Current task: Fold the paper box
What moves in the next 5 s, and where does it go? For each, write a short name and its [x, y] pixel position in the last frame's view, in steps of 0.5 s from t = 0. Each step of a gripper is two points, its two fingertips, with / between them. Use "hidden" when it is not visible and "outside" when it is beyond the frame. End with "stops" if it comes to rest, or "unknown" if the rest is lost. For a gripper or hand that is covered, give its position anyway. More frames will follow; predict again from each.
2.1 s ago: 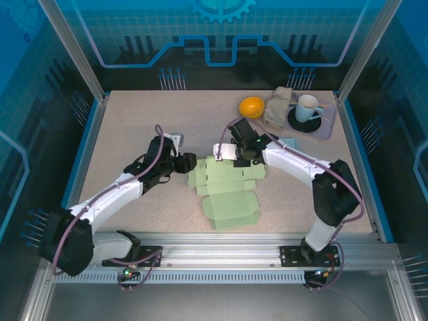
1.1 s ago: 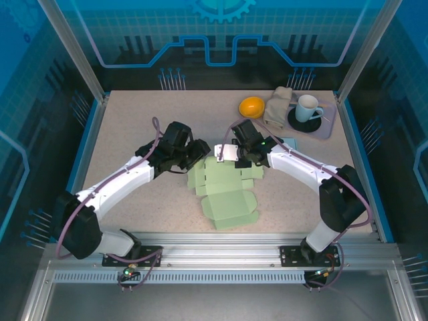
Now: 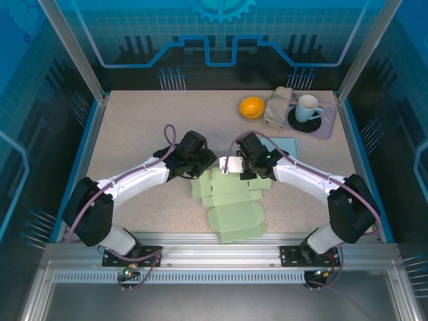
light green paper box: [233, 202] [236, 198] [238, 195] [238, 195] [238, 195] [237, 192] [235, 186] [234, 185] [236, 191] [238, 191] [240, 191]
robot's left gripper: [206, 166]/[213, 159] [202, 185]/[210, 182] [202, 188]/[212, 187] [206, 191]/[215, 189] [217, 191]/[224, 188] [215, 187]/[224, 184] [175, 171]/[184, 168] [174, 179]/[182, 178] [186, 181]/[194, 182] [191, 183]/[198, 184] [201, 186]/[209, 188]
robot's right gripper: [238, 165]/[238, 165] [245, 163]/[245, 163] [247, 160]/[247, 160] [248, 162]/[248, 162] [248, 162]/[248, 162] [250, 163]/[250, 163] [247, 159]/[247, 159] [240, 152]/[240, 152] [239, 162]/[239, 162] stops

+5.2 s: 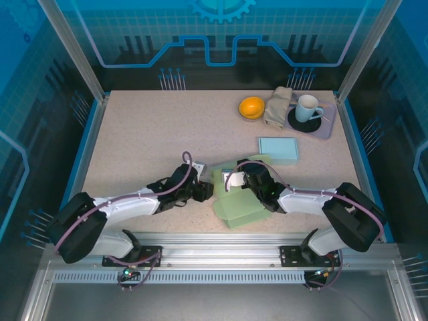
light green paper box: [241, 191] [242, 191] [241, 190] [239, 189] [237, 187] [235, 187] [233, 187] [230, 187] [228, 188] [225, 190] [224, 192]
robot's left gripper: [203, 186]/[212, 188] [203, 184]/[215, 187] [208, 183]/[220, 186] [208, 179]/[220, 181] [206, 177]/[218, 179] [206, 176]/[217, 178] [208, 173]/[214, 174] [206, 171]/[208, 171] [202, 170]/[203, 170] [202, 172]/[203, 172] [204, 173]/[206, 174]
robot's right gripper: [239, 162]/[239, 162] [240, 161]/[240, 161] [240, 161]/[240, 161] [240, 161]/[240, 161] [241, 162]/[241, 162] [240, 164]/[240, 164] [239, 164]/[239, 164] [237, 165]/[237, 165] [242, 169]/[242, 166] [245, 160]/[250, 151] [235, 168]/[241, 163]

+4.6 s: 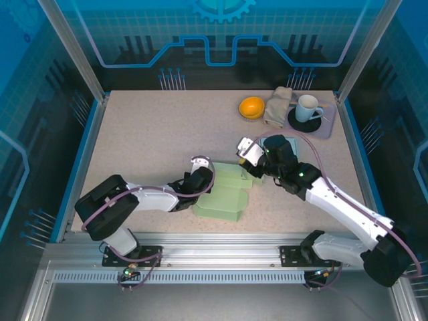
robot's left gripper: [203, 173]/[204, 173] [205, 173]/[206, 174] [204, 176]/[208, 178] [205, 176]/[206, 176] [201, 178]/[202, 178] [198, 179]/[199, 179] [197, 180]/[198, 180] [195, 180]/[196, 180] stops
robot's right gripper: [242, 159]/[247, 150] [235, 170]/[241, 165] [239, 168]/[245, 164] [239, 168]/[245, 164] [246, 152]/[255, 151] [234, 163]/[245, 164] [227, 161]/[238, 164] [223, 164]/[229, 168] [233, 160]/[241, 164] [243, 171]/[249, 172] [242, 172]/[249, 173]

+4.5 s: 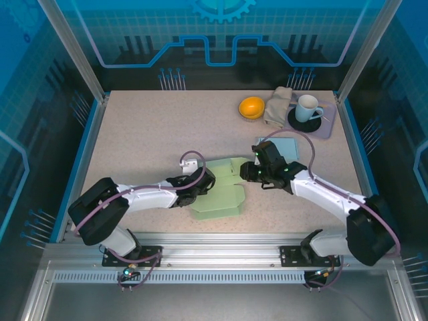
robot's right gripper: [243, 171]/[249, 172] [242, 172]/[249, 173] [238, 176]/[246, 178] [231, 177]/[237, 178] [221, 178]/[227, 178] [232, 171]/[239, 165] [258, 167]/[261, 155] [243, 174]/[243, 163] [237, 174]/[238, 164] [229, 173]/[231, 164] [224, 165]/[228, 159]

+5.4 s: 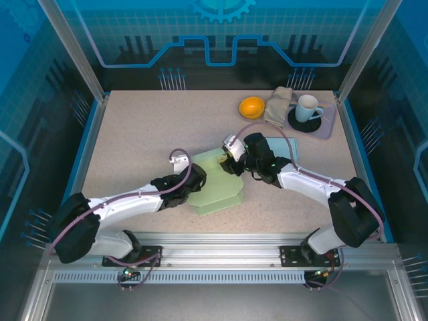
light green paper box: [214, 181] [219, 173] [218, 178] [217, 180] [217, 180] [217, 181] [218, 181] [217, 186] [217, 192] stops
robot's left gripper: [189, 176]/[190, 176] [192, 172]/[193, 172] [194, 174]/[195, 174] [189, 177]/[190, 177] [189, 177]/[191, 177] [194, 173]/[195, 173] [190, 172]/[191, 171] [193, 177]/[194, 177] [198, 178]/[199, 178] [196, 179]/[203, 180] [186, 182]/[199, 184]
robot's right gripper: [222, 162]/[227, 156] [231, 149]/[237, 146] [233, 154]/[242, 151] [230, 171]/[239, 165] [227, 165]/[235, 161] [235, 160]/[239, 159] [234, 163]/[245, 160] [235, 157]/[246, 155] [233, 169]/[243, 168] [233, 169]/[239, 168] [237, 169]/[244, 169]

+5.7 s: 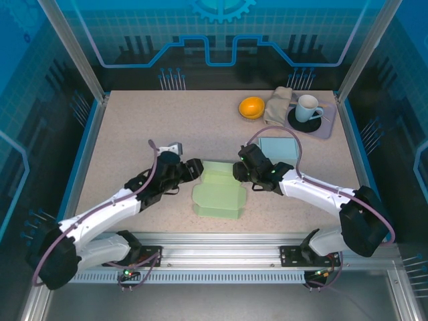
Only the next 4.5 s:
light green paper box: [220, 189] [220, 189] [220, 187] [220, 186] [220, 183] [219, 177] hidden hidden [202, 184] [215, 183]
robot's left gripper: [188, 167]/[200, 164] [200, 170]/[206, 168] [203, 167]/[206, 165] [190, 174]/[199, 171] [186, 205]/[197, 201] [196, 196]/[197, 196] [168, 155]/[168, 156] [162, 159]/[162, 159] [191, 174]/[191, 175] [215, 177]/[215, 179]
robot's right gripper: [237, 169]/[245, 169] [237, 169]/[245, 169] [237, 168]/[244, 167] [239, 167]/[246, 167] [239, 167]/[246, 167] [241, 166]/[252, 167] [272, 136]/[289, 133] [283, 155]/[303, 149] [281, 175]/[304, 167] [276, 179]/[299, 172]

